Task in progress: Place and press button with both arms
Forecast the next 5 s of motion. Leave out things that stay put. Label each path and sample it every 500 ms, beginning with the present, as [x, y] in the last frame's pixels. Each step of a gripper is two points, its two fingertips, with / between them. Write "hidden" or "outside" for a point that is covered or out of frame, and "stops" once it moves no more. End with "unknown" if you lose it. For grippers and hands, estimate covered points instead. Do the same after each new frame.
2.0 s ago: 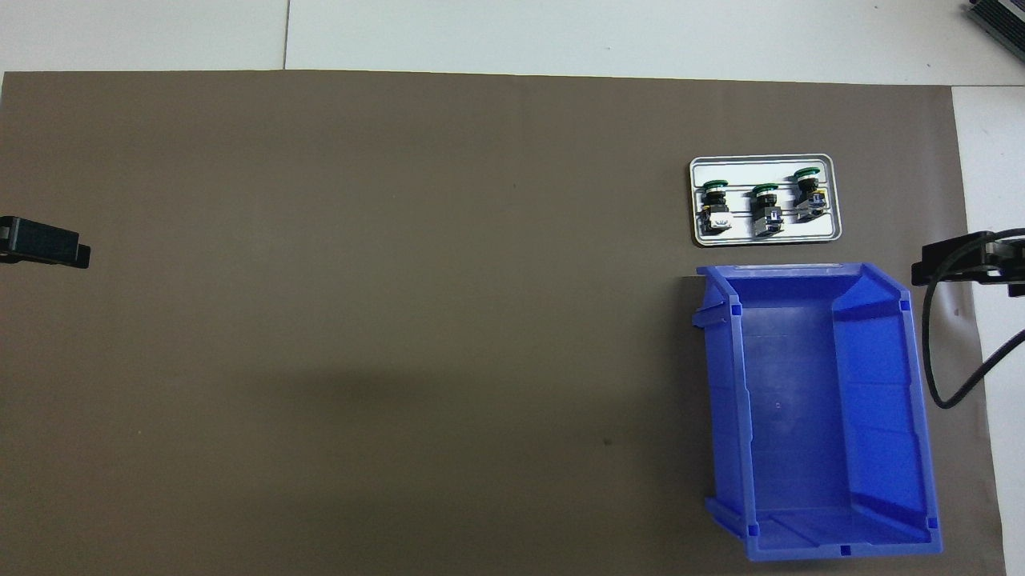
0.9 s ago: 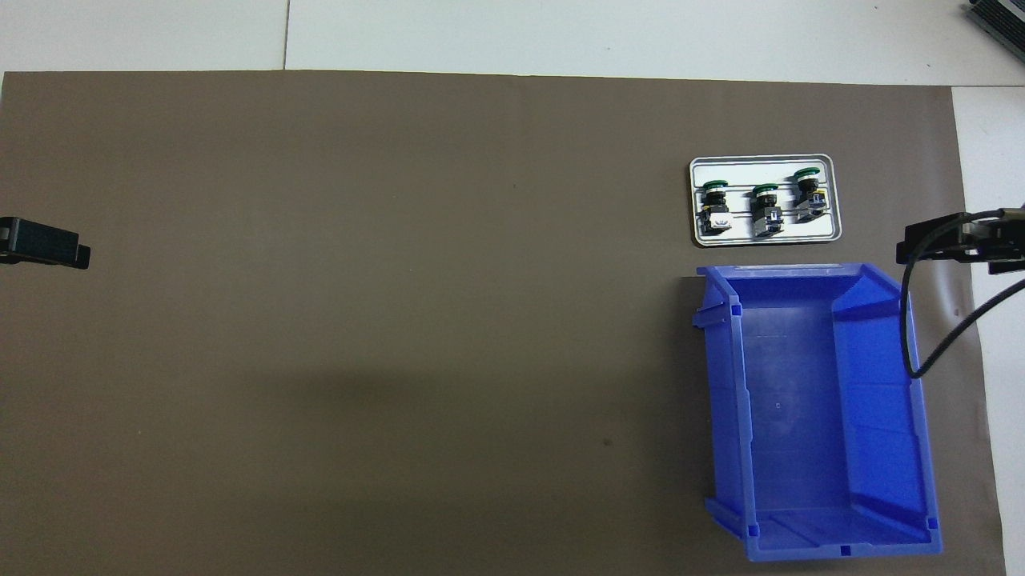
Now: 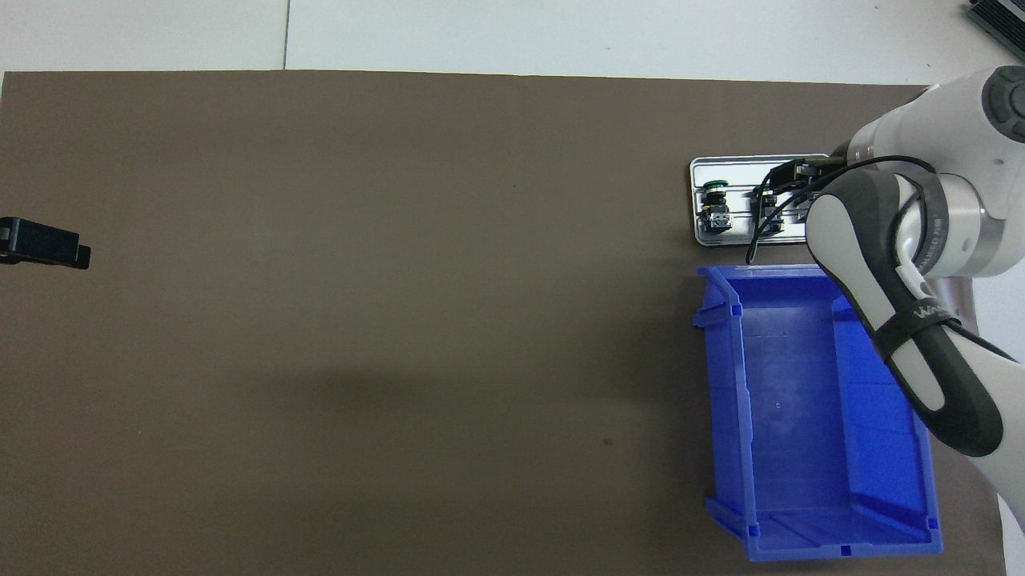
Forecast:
green push button: [767, 210] [767, 210] [767, 210] [768, 201] [767, 159] [724, 141] hidden hidden [464, 317] [462, 325] [461, 326]
robot's left gripper: [76, 256]/outside [76, 256]/outside [76, 256]/outside [76, 256]/outside [76, 256]/outside [76, 256]/outside [76, 256]/outside [76, 256]/outside [81, 256]/outside [87, 245]/outside [148, 257]/[71, 216]
robot's right gripper: [839, 191]/[778, 188] [808, 199]/[753, 200] [798, 206]/[746, 207] [777, 209]/[757, 210] [784, 164]/[764, 159] [703, 161]/[689, 144] [565, 223]/[558, 202] [475, 319]/[473, 298] [465, 325]/[464, 305] [465, 335]/[464, 316] [475, 328]/[468, 269]

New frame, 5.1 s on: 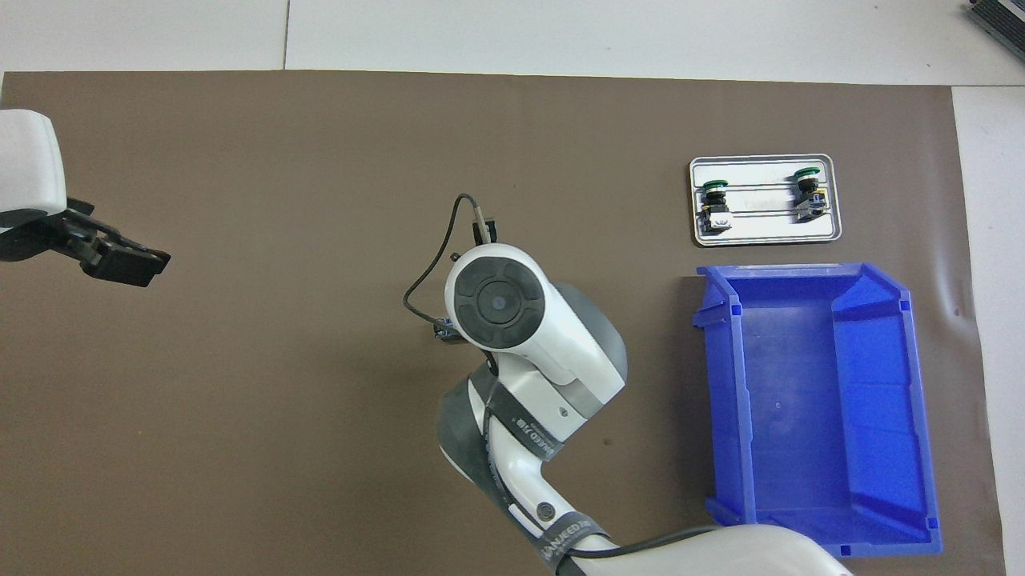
green push button: [461, 326] [461, 326] [461, 326] [461, 326] [461, 326] hidden hidden hidden hidden [468, 295] [450, 272]
robot's left gripper: [157, 259]/[84, 213] [249, 291]/[210, 226] [377, 313]/[355, 250] [450, 329]/[433, 272] [475, 336]/[459, 283] [485, 342]/[469, 294] [486, 344]/[470, 298] [486, 335]/[476, 306] [485, 325]/[477, 302] [483, 299]/[472, 277] [462, 277]/[448, 258]
robot's right gripper: [499, 304]/[490, 242] [632, 261]/[603, 193] [822, 263]/[764, 203] [960, 269]/[883, 226] outside/[962, 270] outside/[950, 279] outside/[931, 276] [1021, 288]/[927, 276] stops

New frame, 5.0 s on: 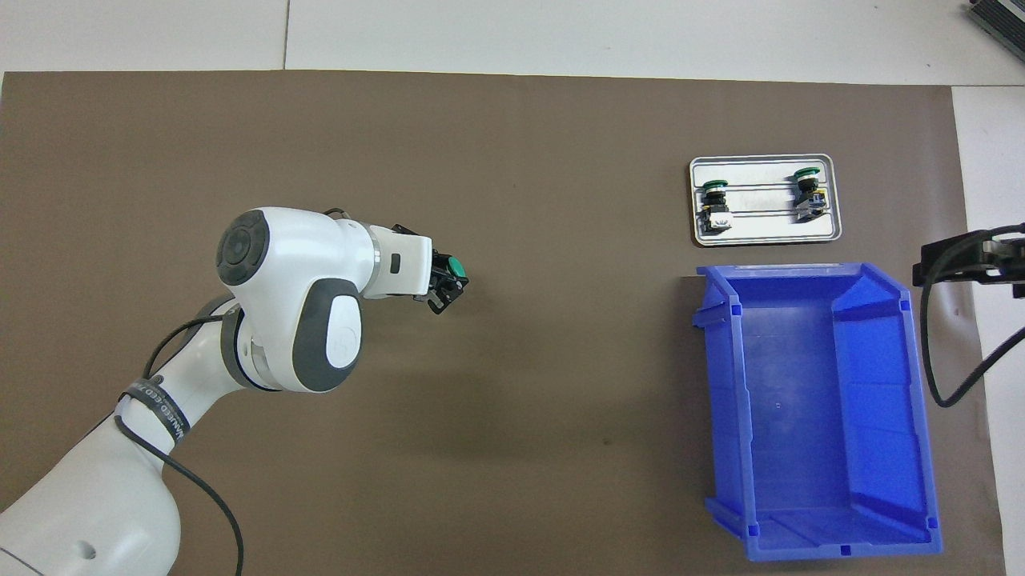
green push button: [450, 272] [452, 279] [460, 307] [454, 330] [445, 351] [442, 368] [434, 373] [436, 363] stops
robot's left gripper: [462, 278]/[449, 259] [464, 284]/[451, 266] [477, 307]/[463, 288] [463, 341]/[451, 319] [455, 361]/[444, 337] [454, 372]/[443, 347] [442, 378]/[431, 355] [439, 376]/[426, 351] [416, 374]/[404, 348] [394, 376]/[385, 349] [376, 371]/[370, 343]

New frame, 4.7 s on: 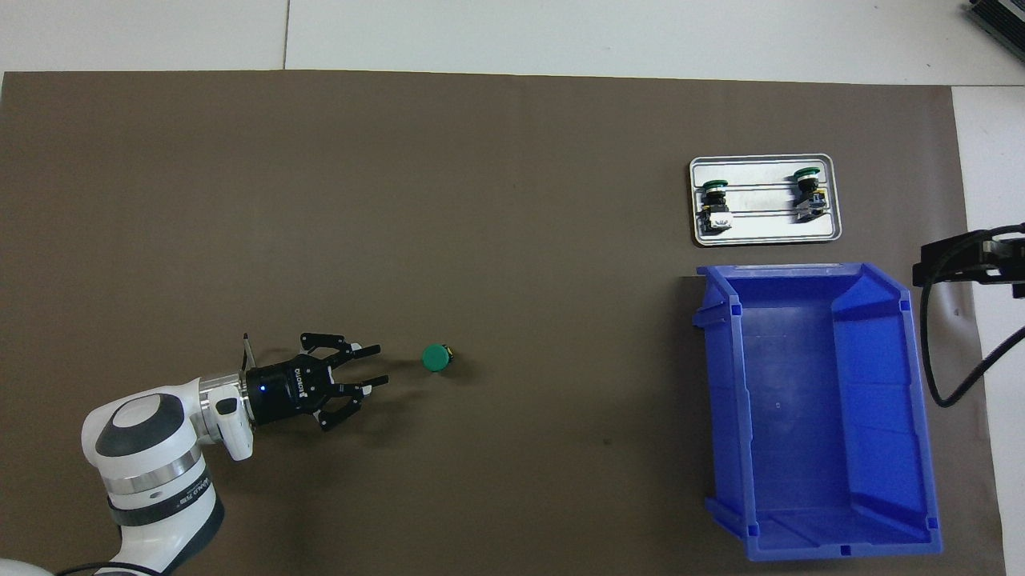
robot's left gripper: [385, 374]/[377, 347] [363, 364]/[358, 336] [349, 357]/[343, 332] [372, 341]/[356, 319] [403, 329]/[386, 315] [419, 335]/[418, 335] [434, 345]/[434, 345] [439, 353]/[439, 353] [440, 355]/[439, 355] [440, 353]/[439, 352] [429, 329]/[407, 316]

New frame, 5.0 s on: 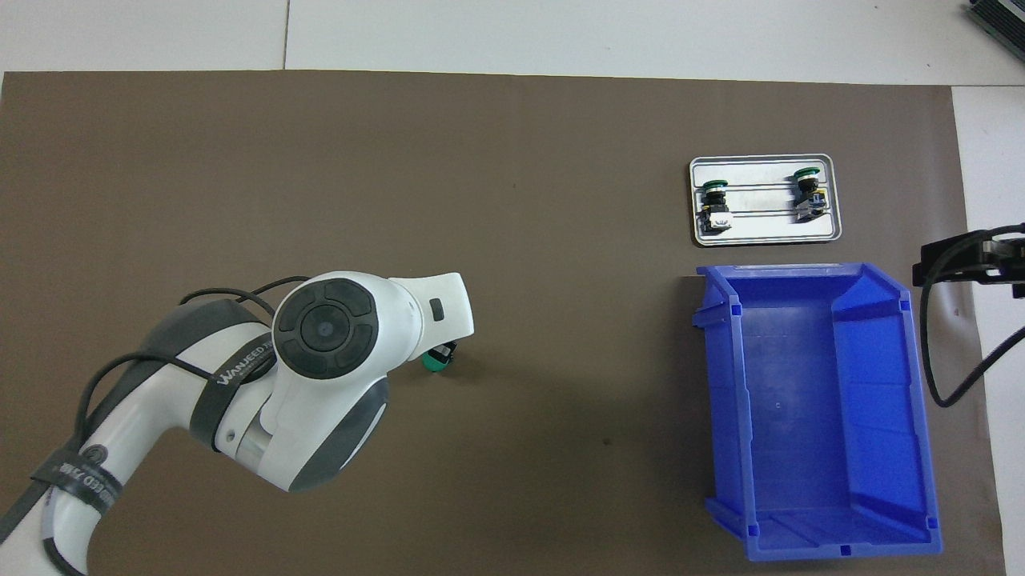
robot's left gripper: [424, 326]/[397, 311] [328, 314]/[259, 294] [207, 267]/[125, 262] [139, 237]/[44, 233] [103, 271]/[11, 264] stops
robot's right gripper: [1016, 287]/[922, 276] [1016, 287]/[922, 276] [1016, 287]/[922, 276] [1018, 290]/[924, 279] [926, 281]/[834, 275] [686, 284]/[608, 278] [536, 316]/[464, 314] [480, 341]/[415, 345] [467, 344]/[410, 356] [462, 340]/[407, 358] [452, 347]/[428, 355]

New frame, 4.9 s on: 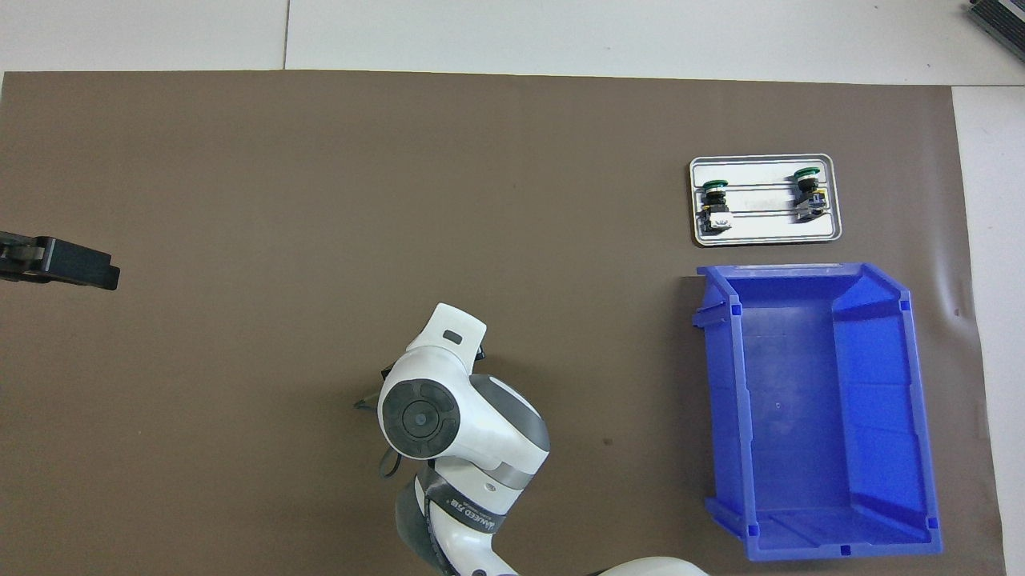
green push button: hidden hidden hidden hidden [795, 297] [782, 333] [791, 342] [789, 345] [783, 349] stops
robot's right gripper: [453, 345]/[423, 355] [459, 333]/[434, 340] [577, 257]/[546, 260] [776, 235]/[744, 240] [809, 290]/[782, 294] [788, 326]/[763, 330] [799, 337]/[775, 342] [795, 338]/[771, 342] [801, 338]/[764, 343] [825, 311]/[767, 318] [895, 280]/[824, 280]

